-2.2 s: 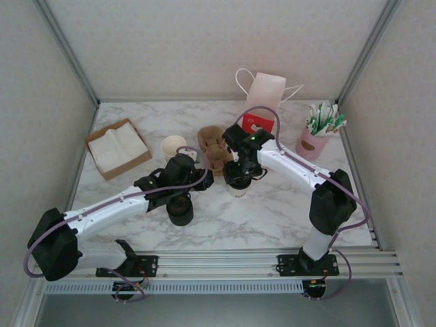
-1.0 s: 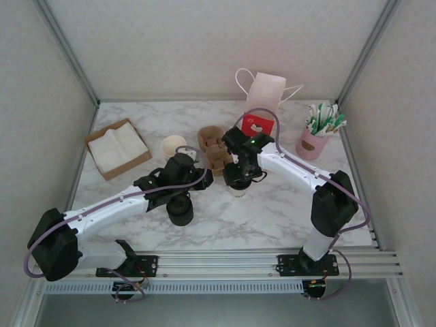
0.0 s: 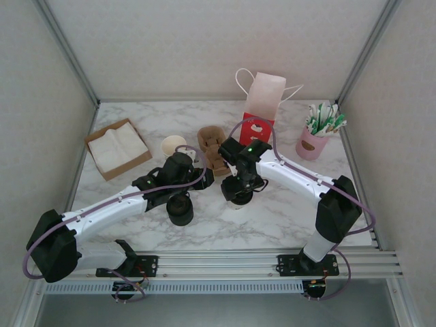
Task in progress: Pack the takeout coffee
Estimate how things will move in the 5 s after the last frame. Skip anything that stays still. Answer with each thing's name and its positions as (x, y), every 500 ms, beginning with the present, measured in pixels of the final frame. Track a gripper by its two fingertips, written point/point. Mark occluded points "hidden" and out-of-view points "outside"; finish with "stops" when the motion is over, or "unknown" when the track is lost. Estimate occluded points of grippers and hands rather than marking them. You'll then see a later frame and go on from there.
robot's left gripper: (204, 175)/(212, 174) (204, 175)/(212, 174) (215, 177)/(218, 177) (224, 186)/(224, 186) (223, 186)/(224, 186) (223, 187)/(224, 187) (224, 190)/(226, 190) (217, 185)/(220, 184) (219, 186)/(221, 185) (219, 187)/(222, 186) (221, 193)/(224, 192)
robot's right gripper: (231, 196)/(250, 188) (230, 193)/(249, 185) (243, 183)/(251, 181) (252, 190)/(252, 190) (251, 189)/(251, 189) (249, 188)/(249, 188) (247, 181)/(247, 181) (250, 180)/(250, 180) (248, 188)/(248, 188) (247, 188)/(247, 188) (248, 183)/(248, 183)

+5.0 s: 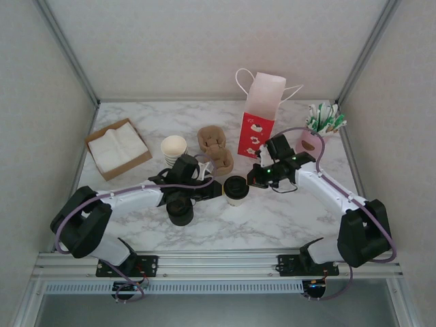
robot's left gripper: (221, 193)/(224, 192) (219, 192)/(222, 191) (219, 184)/(222, 183) (222, 182)/(223, 182) (223, 183)/(224, 183) (223, 183)/(224, 183) (224, 184)/(226, 184) (223, 177)/(228, 176) (207, 165)/(218, 163) (185, 162)/(202, 160) (188, 152)/(208, 149)
robot's right gripper: (248, 183)/(248, 183) (248, 180)/(248, 180) (250, 189)/(250, 189) (248, 188)/(248, 188) (246, 188)/(246, 188) (246, 188)/(246, 188) (248, 184)/(248, 184) (252, 184)/(255, 185) (252, 182)/(269, 184) (263, 188)/(287, 191) (266, 163)/(292, 168)

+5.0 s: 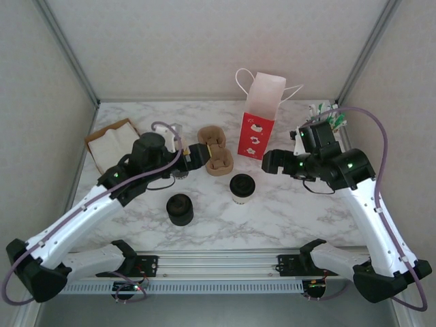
red and white paper bag: (261, 116) (261, 116) (262, 116) (266, 118) (270, 121) (271, 122) (271, 123) (271, 123) (273, 135) (276, 147) (279, 157)
robot's left gripper: (188, 153)/(208, 149) (222, 116)/(241, 112) (241, 112)/(260, 106) (264, 121)/(280, 115) (247, 125)/(264, 120) (218, 117)/(237, 116) (199, 132)/(219, 130) (199, 131)/(219, 129) (200, 130)/(221, 127) (202, 127)/(222, 125) (204, 129)/(223, 126)
robot's right gripper: (266, 164)/(292, 169) (270, 141)/(294, 144) (277, 142)/(302, 146) (279, 139)/(303, 144) (279, 127)/(298, 130) (268, 113)/(281, 114) (265, 120)/(273, 119) (266, 120)/(268, 120) (272, 126)/(272, 126) (285, 143)/(286, 143) (291, 159)/(292, 159)

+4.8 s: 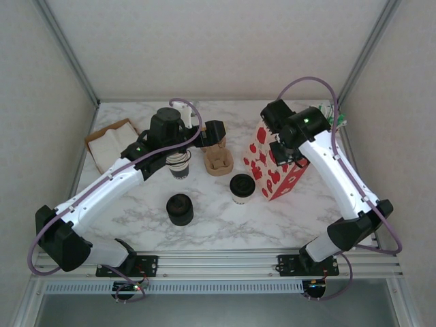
robot's left gripper: (203, 128)/(223, 126) (203, 130)/(222, 127) (201, 131)/(220, 127) (200, 131)/(219, 126) (170, 122)/(190, 113) (143, 116)/(160, 103) (153, 119)/(168, 105) (160, 119)/(174, 106) (163, 120)/(176, 108) (167, 123)/(181, 111) (169, 124)/(183, 112)
robot's right gripper: (290, 156)/(290, 156) (286, 162)/(290, 161) (279, 162)/(289, 159) (263, 159)/(279, 155) (230, 173)/(248, 163) (197, 158)/(215, 149) (204, 146)/(220, 141) (205, 149)/(217, 144) (209, 147)/(220, 144) stops

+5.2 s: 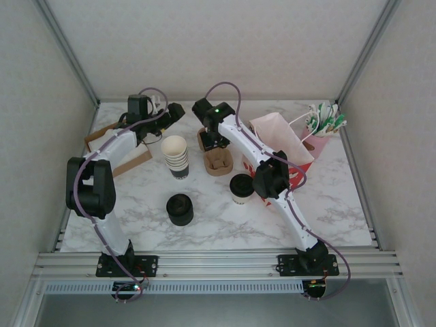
brown pulp cup carrier: (215, 150) (215, 150) (215, 150) (214, 149) (214, 147) (212, 138) (217, 126) (238, 120) (259, 114) (275, 114) (281, 121)
robot's left gripper: (169, 124)/(183, 112) (170, 124)/(183, 112) (170, 124)/(184, 112) (172, 127)/(185, 116) (174, 127)/(186, 116) (173, 124)/(185, 113) (164, 112)/(177, 100) (147, 99)/(162, 87) (167, 96)/(183, 88) (220, 118)/(234, 114) (245, 133)/(252, 131)
robot's right gripper: (211, 147)/(221, 144) (209, 148)/(220, 145) (210, 149)/(219, 146) (211, 148)/(218, 146) (211, 146)/(218, 144) (210, 139)/(216, 137) (202, 125)/(209, 124) (198, 117)/(205, 116) (231, 112)/(239, 110) (286, 117)/(295, 116) (285, 124)/(293, 123)

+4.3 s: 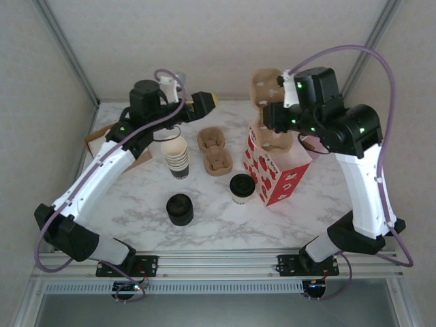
brown pulp cup carrier: (272, 110) (279, 118) (286, 126) (284, 134) (282, 137) (279, 143) (280, 140) (279, 140) (280, 142) (281, 149) (281, 149)
robot's left gripper: (200, 106)/(216, 100) (240, 130)/(249, 128) (248, 139)/(253, 137) (247, 147)/(247, 147) (244, 148)/(244, 148) stops
robot's right gripper: (267, 113)/(276, 112) (287, 123)/(296, 122) (282, 127)/(290, 126) (280, 134)/(288, 133) (278, 136)/(286, 135) (276, 145)/(283, 143) (276, 142)/(283, 141) (275, 138)/(282, 136) (277, 144)/(284, 142) (277, 151)/(284, 149) (277, 151)/(284, 150)

